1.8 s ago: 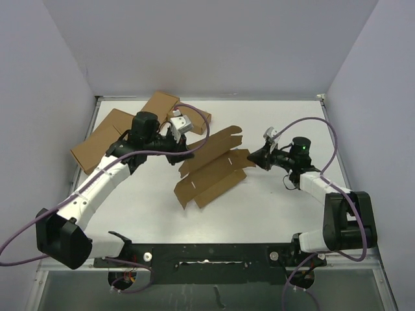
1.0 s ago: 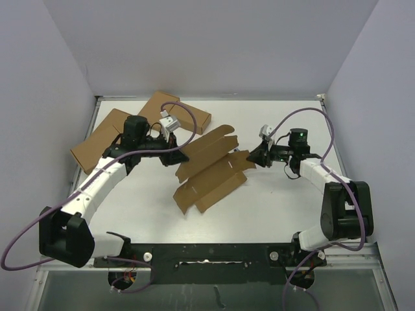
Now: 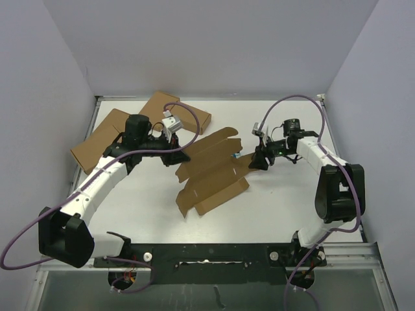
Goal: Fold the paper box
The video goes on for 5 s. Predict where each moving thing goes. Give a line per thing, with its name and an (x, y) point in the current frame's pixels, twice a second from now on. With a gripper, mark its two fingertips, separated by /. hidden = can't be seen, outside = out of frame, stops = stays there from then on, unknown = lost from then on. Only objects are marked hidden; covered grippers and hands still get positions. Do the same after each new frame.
brown cardboard box blank: (214, 171) (215, 171) (215, 171) (212, 165) (210, 165) (207, 169) (205, 173) stops
robot's left gripper: (190, 158)/(190, 158) (191, 157)/(192, 158) (192, 157)/(192, 158) (192, 154)/(193, 154) (192, 159)/(193, 160) (189, 166)/(190, 166) (187, 169)/(188, 170) stops
robot's right gripper: (249, 166)/(252, 159) (252, 161)/(256, 150) (251, 160)/(251, 159) (251, 158)/(252, 156) (245, 157)/(246, 156) (241, 165)/(241, 164) (235, 172)/(236, 170) (234, 175)/(235, 167) (241, 170)/(242, 158) (251, 151)/(252, 150) (239, 166)/(240, 163)

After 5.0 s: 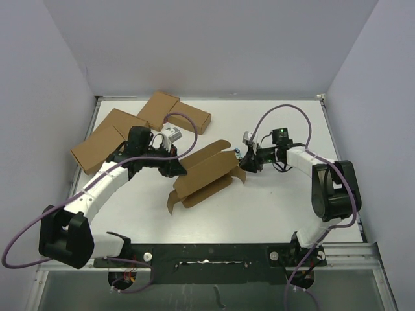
brown cardboard box blank: (205, 174) (204, 174) (203, 174) (203, 174) (202, 173) (201, 173) (201, 162) (208, 171) (216, 187) (214, 191) (214, 191)
robot's left gripper: (186, 171)/(187, 172) (186, 171)/(187, 172) (186, 171)/(186, 172) (185, 171)/(186, 172) (184, 171)/(185, 171) (184, 170)/(185, 171) (183, 162)/(184, 162) (181, 169)/(185, 169) (184, 176)/(190, 174) (190, 179)/(191, 179) (190, 180)/(190, 180)
robot's right gripper: (238, 168)/(239, 165) (235, 174)/(235, 166) (231, 177)/(231, 168) (226, 179)/(227, 171) (224, 179)/(226, 173) (221, 175)/(223, 170) (221, 158)/(222, 156) (235, 171)/(236, 170) (240, 179)/(240, 178) (239, 181)/(240, 178) (236, 182)/(237, 180)

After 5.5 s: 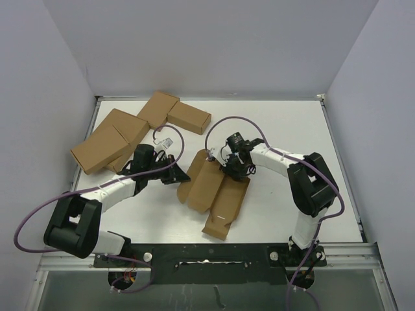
brown cardboard box blank: (214, 190) (213, 187) (212, 181) (211, 174) (211, 173) (211, 173) (209, 174) (206, 175) (204, 174) (205, 175) (207, 177)
robot's left gripper: (189, 178)/(190, 178) (190, 172)/(191, 172) (195, 150)/(196, 150) (183, 145)/(190, 148) (177, 169)/(184, 170) (185, 181)/(187, 181) (189, 192)/(190, 192) (199, 194)/(200, 194) (198, 186)/(200, 186) (200, 181)/(201, 181) (207, 179)/(209, 179)
robot's right gripper: (236, 180)/(237, 176) (236, 178)/(240, 169) (243, 169)/(247, 161) (246, 166)/(251, 159) (239, 169)/(245, 163) (239, 165)/(240, 164) (238, 165)/(239, 164) (236, 166)/(237, 164) (234, 167)/(236, 166) stops

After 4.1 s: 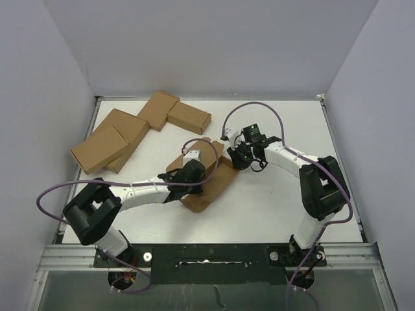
robot's left gripper: (198, 185)/(200, 185) (200, 180)/(202, 180) (209, 184)/(210, 184) (205, 208)/(206, 208) (210, 199)/(211, 199) (203, 193)/(210, 194) (174, 205)/(187, 201) (177, 206)/(185, 202) (182, 195)/(183, 194) (190, 181)/(191, 181) (188, 185)/(197, 182)

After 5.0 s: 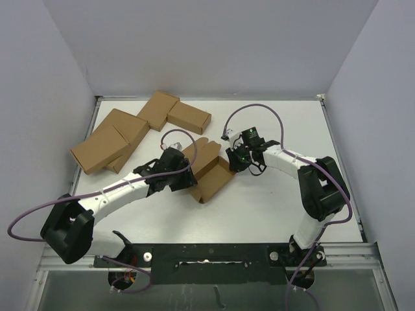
brown cardboard box blank: (206, 169) (203, 170) (200, 171) (206, 166) (210, 161) (208, 162) (207, 163) (205, 165) (204, 169) (203, 172) (202, 172)
robot's left gripper: (187, 186)/(196, 183) (182, 190)/(196, 185) (178, 189)/(192, 186) (169, 196)/(180, 194) (178, 201)/(186, 199) (188, 183)/(196, 180) (191, 178)/(199, 174) (191, 182)/(200, 177) (191, 191)/(201, 185) (191, 196)/(198, 193) (191, 199)/(193, 198)
robot's right gripper: (231, 170)/(232, 168) (230, 170)/(232, 169) (230, 170)/(232, 169) (235, 169)/(237, 168) (239, 167)/(240, 166) (238, 167)/(239, 167) (235, 168)/(237, 168) (234, 170)/(235, 169) (233, 171)/(234, 170) (229, 173)/(231, 172) (226, 173)/(228, 172)

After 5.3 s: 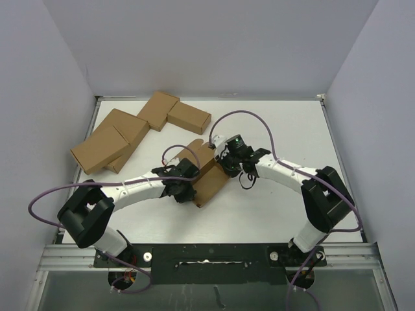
robot's left gripper: (191, 199)/(192, 198) (184, 195)/(185, 194) (179, 192)/(181, 192) (174, 190)/(179, 191) (173, 190)/(174, 191) (169, 188)/(178, 189) (172, 189)/(182, 189) (180, 199)/(190, 198) (186, 197)/(195, 196) stops
robot's right gripper: (225, 172)/(227, 170) (220, 175)/(227, 166) (222, 175)/(229, 166) (223, 175)/(229, 167) (223, 175)/(228, 167) (222, 176)/(228, 168) (222, 184)/(229, 176) (223, 191)/(232, 185) (221, 182)/(230, 176) (216, 180)/(226, 171) (215, 174)/(224, 166)

